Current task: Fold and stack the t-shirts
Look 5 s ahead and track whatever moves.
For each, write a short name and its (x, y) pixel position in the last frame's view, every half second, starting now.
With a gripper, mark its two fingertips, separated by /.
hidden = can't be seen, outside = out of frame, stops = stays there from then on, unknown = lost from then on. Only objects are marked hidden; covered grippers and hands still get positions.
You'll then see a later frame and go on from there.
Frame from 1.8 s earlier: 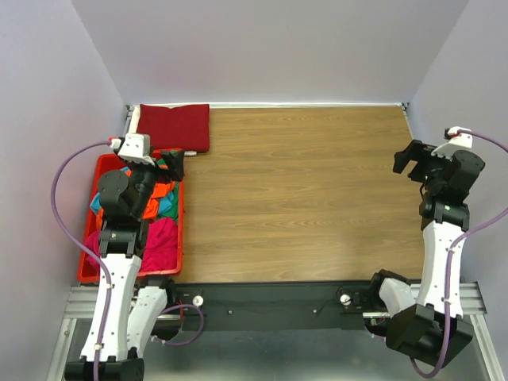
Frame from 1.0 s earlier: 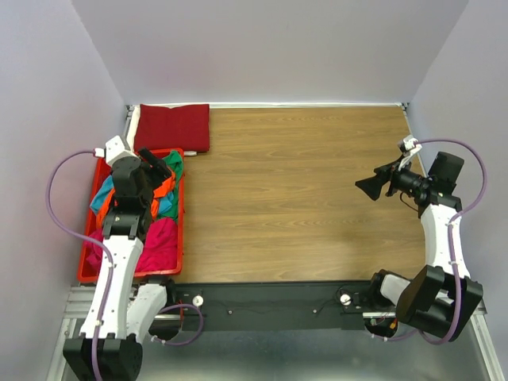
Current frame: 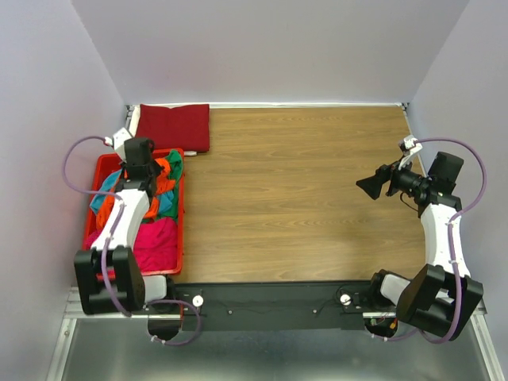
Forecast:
orange t-shirt: (136, 190) (167, 148) (272, 161) (302, 196) (294, 217) (294, 217) (294, 217) (294, 217) (292, 213) (302, 112) (286, 126)
robot's left gripper: (150, 165)/(150, 165) (171, 98)/(171, 98) (277, 87)/(277, 87) (272, 162)/(281, 167) (261, 154)/(274, 162) (293, 186)/(303, 195) (298, 183)/(308, 192) (296, 191)/(298, 193) (292, 169)/(292, 169) (263, 49)/(263, 49) (244, 119)/(244, 119)
robot's right gripper: (358, 181)/(375, 171) (358, 181)/(375, 171) (358, 181)/(375, 171) (359, 181)/(377, 171) (347, 193)/(361, 181) (330, 211)/(340, 199) (325, 210)/(332, 204) (325, 209)/(327, 207) (330, 191)/(330, 191) (383, 87)/(383, 87) (394, 132)/(394, 132)

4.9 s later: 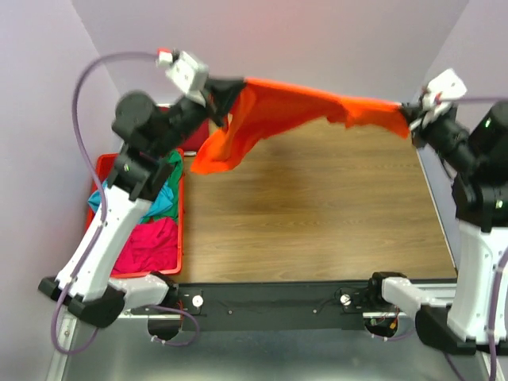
orange t-shirt: (284, 115) (294, 170) (304, 198) (316, 208) (305, 220) (304, 225) (304, 225) (304, 225) (312, 206) (305, 186) (302, 183)
robot's left gripper: (244, 81)/(244, 81) (251, 162)/(251, 162) (286, 147)/(286, 147) (269, 130)/(269, 130) (252, 115)/(265, 117) (228, 129)/(243, 135) (233, 179)/(245, 183) (242, 205)/(253, 206) (247, 193)/(257, 193) (224, 170)/(233, 170) (218, 141)/(233, 148)
robot's right gripper: (400, 108)/(400, 108) (383, 164)/(383, 164) (418, 149)/(418, 149) (415, 120)/(415, 120) (338, 138)/(354, 129) (357, 164)/(375, 156) (366, 188)/(381, 184) (374, 201)/(384, 200) (382, 179)/(382, 179) (381, 149)/(393, 147) (356, 184)/(374, 170)

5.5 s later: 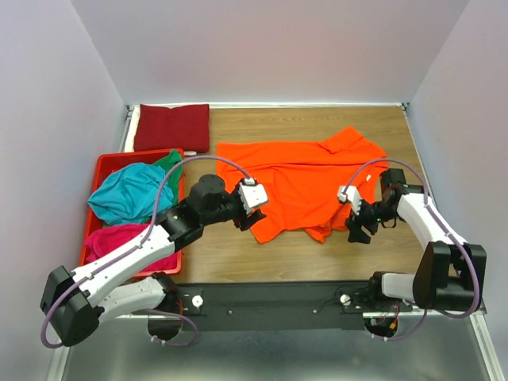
orange t-shirt: (301, 183) (301, 183) (301, 183) (302, 183) (323, 186) (324, 188) (322, 188) (319, 186) stops
robot's left gripper: (260, 196)/(267, 214) (271, 228)/(273, 245) (268, 235)/(269, 236) (253, 222)/(253, 222) (251, 223)/(251, 223) (250, 222)/(250, 222) (246, 222)/(246, 222) (241, 216)/(241, 216) (231, 191)/(243, 208) (215, 142)/(235, 153) (219, 152)/(237, 164)
robot's right gripper: (348, 240)/(352, 223) (340, 232)/(344, 221) (340, 228)/(340, 228) (383, 213)/(383, 213) (424, 211)/(424, 211) (393, 214)/(402, 204) (379, 252)/(386, 242) (367, 230)/(367, 230) (356, 216)/(369, 198) (348, 161)/(367, 151) (361, 132)/(377, 132)

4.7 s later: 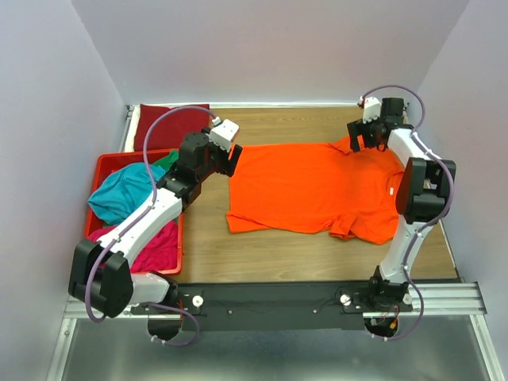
orange t-shirt: (317, 187) (317, 187) (317, 187) (317, 187) (317, 187) (317, 187) (317, 187) (317, 187) (317, 188) (314, 181) (310, 170)
robot's left gripper: (219, 144)/(238, 156) (219, 152)/(237, 164) (220, 153)/(238, 165) (220, 154)/(237, 166) (216, 145)/(231, 148) (219, 147)/(233, 150) (223, 140)/(234, 143) (228, 148)/(235, 150) (234, 150)/(234, 150) (210, 119)/(210, 119) (130, 67)/(130, 67)
robot's right gripper: (351, 146)/(372, 139) (371, 132)/(380, 133) (367, 136)/(372, 137) (369, 136)/(369, 136) (370, 132)/(370, 132) (369, 131)/(369, 131) (367, 138)/(367, 138) (366, 139)/(366, 139) (365, 143)/(365, 143) (393, 117)/(393, 117) outside

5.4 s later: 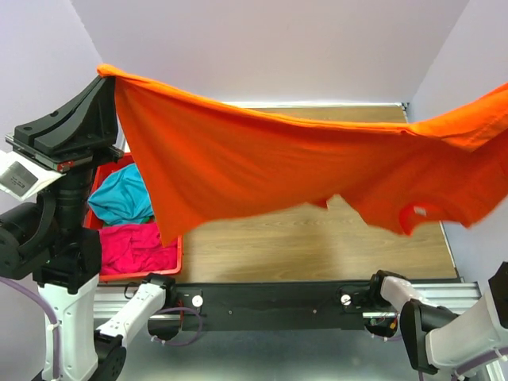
orange t-shirt: (307, 161) (309, 192) (295, 192) (279, 180) (290, 167) (321, 132) (338, 156) (318, 198) (294, 210) (290, 200) (286, 188)
robot's left gripper: (107, 68)/(107, 68) (189, 99)/(189, 99) (222, 116)/(222, 116) (219, 110)/(219, 110) (219, 113)/(219, 113) (205, 72)/(205, 72) (204, 100)/(204, 100) (208, 139)/(208, 139) (222, 138)/(222, 138) (217, 130)/(217, 130) (205, 127)/(205, 127)
robot's right gripper: outside (480, 27)/(480, 27) (356, 117)/(356, 117) (350, 113)/(350, 113) (370, 91)/(370, 91) (469, 4)/(469, 4) outside (374, 97)/(374, 97) (340, 134)/(340, 134) (349, 118)/(349, 118) (360, 110)/(360, 110)

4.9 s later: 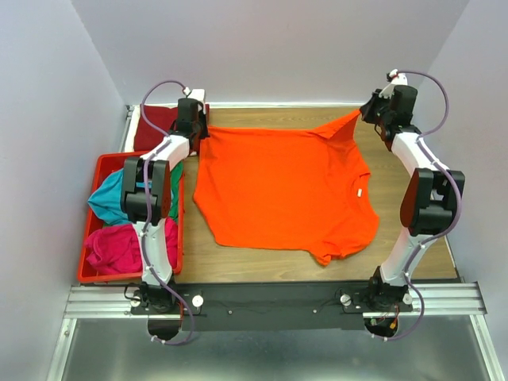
orange t-shirt: (286, 188) (286, 187) (286, 191) (286, 196) (285, 197) (284, 198) (286, 202) stops
robot's left gripper: (204, 128)/(204, 128) (207, 121)/(207, 121) (207, 129)/(207, 129) (203, 135)/(203, 135) (199, 136)/(199, 136) (198, 139)/(198, 139) (184, 139)/(195, 139) (166, 123)/(184, 123) (165, 140)/(184, 141) (171, 141)/(189, 143) (174, 141)/(192, 144)
robot's right gripper: (360, 109)/(360, 109) (356, 115)/(356, 115) (357, 123)/(357, 123) (355, 135)/(355, 135) (357, 137)/(357, 137) (355, 149)/(355, 149) (354, 157)/(354, 157) (353, 163)/(353, 163) (350, 177)/(354, 177) (338, 190)/(348, 180) (310, 194)/(314, 184)

